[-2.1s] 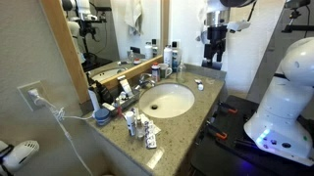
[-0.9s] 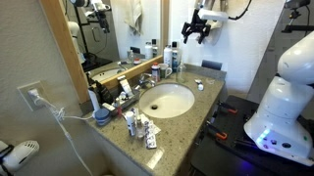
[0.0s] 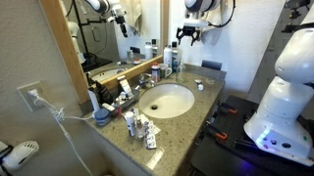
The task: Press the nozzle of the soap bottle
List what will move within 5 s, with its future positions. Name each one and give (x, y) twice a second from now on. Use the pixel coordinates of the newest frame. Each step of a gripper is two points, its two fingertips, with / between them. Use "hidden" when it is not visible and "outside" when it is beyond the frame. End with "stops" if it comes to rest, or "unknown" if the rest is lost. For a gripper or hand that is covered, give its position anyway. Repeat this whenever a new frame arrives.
gripper: (191, 45)/(179, 44) (186, 52)/(182, 51) (183, 55)/(182, 55) (183, 58)/(182, 58) stops

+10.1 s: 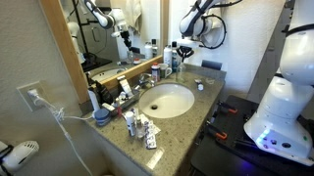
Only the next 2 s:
gripper: (183, 61)/(183, 61) (182, 61)/(182, 61) (182, 61)/(182, 61) (182, 60)/(182, 60) (179, 55)/(179, 55)

